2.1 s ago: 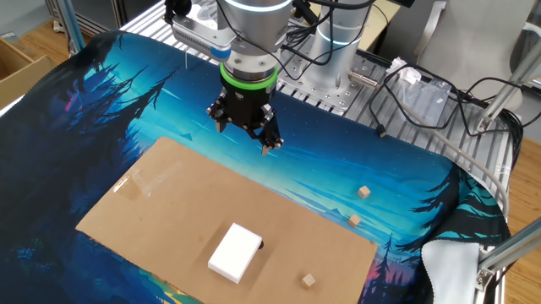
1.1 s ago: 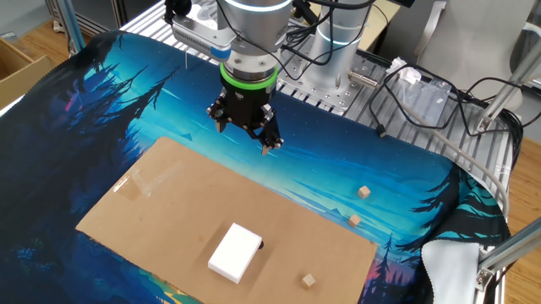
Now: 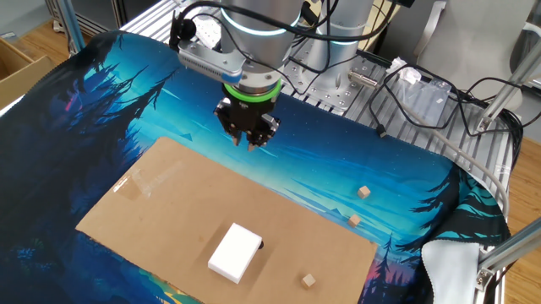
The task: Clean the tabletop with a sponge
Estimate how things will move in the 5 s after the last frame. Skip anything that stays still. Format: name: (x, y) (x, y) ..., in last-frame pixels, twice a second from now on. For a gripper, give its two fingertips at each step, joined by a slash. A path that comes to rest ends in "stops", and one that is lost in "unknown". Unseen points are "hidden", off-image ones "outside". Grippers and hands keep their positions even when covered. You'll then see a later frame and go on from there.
gripper: (251, 146)/(237, 140) (244, 144)/(244, 144) (245, 148)/(245, 148) (248, 157)/(248, 157) (251, 171)/(251, 171) (248, 189)/(248, 189) (249, 202)/(249, 202) stops

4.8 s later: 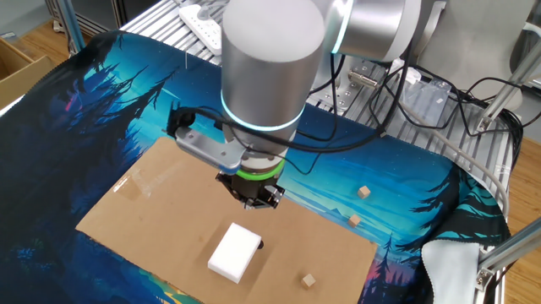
gripper: (247, 205)/(247, 205) (247, 205)/(247, 205) (247, 205)/(247, 205) (248, 203)/(248, 203) (248, 203)/(248, 203) (247, 210)/(247, 210) (244, 225)/(244, 225) (238, 234)/(238, 234) (237, 239)/(237, 239) (239, 246)/(233, 243) (247, 252)/(224, 237)

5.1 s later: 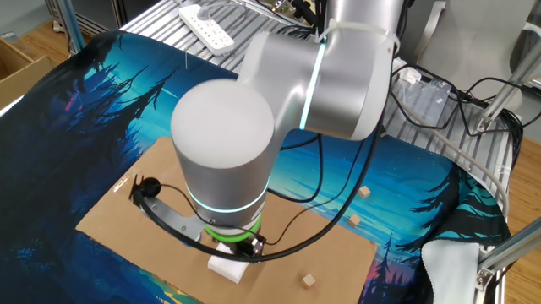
white sponge: (235, 253) (235, 253) (235, 253) (235, 253) (235, 253) (235, 253) (234, 252) (233, 252) (234, 253) (233, 252) (220, 246)
gripper: (247, 256)/(222, 239) (248, 258)/(220, 238) (251, 263)/(214, 237) (251, 265)/(212, 239) (250, 267)/(211, 241) (248, 265)/(214, 244) (243, 262)/(219, 248) (235, 258)/(228, 254) (235, 259)/(228, 255) (235, 258)/(228, 254) (227, 253)/(220, 249)

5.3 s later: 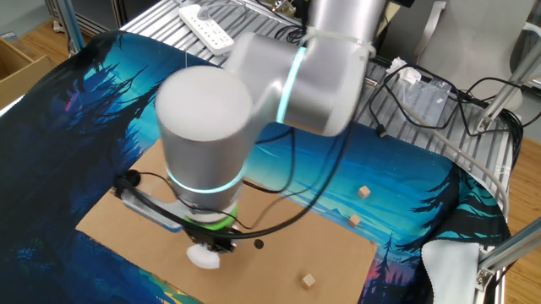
white sponge: (212, 242) (203, 238) (191, 232) (190, 233) (192, 235) (195, 237) (206, 243) (218, 248) (229, 250) (236, 251) (236, 254)
brown cardboard sheet: (235, 238) (235, 238) (235, 238) (235, 238) (236, 238) (238, 238) (245, 241) (251, 243) (256, 243) stops
small wooden cube: (309, 281) (309, 281) (309, 281) (309, 281) (309, 281) (312, 281) (321, 284) (327, 286) (332, 286) stops
gripper: (212, 248)/(205, 244) (193, 238)/(186, 235) (188, 237)/(181, 234) (189, 238)/(182, 235) (191, 240)/(184, 237) (198, 244)/(191, 241) (207, 251)/(200, 247) (224, 256)/(218, 252) (234, 257)/(228, 253) (238, 259)/(232, 254) (238, 260)/(232, 257)

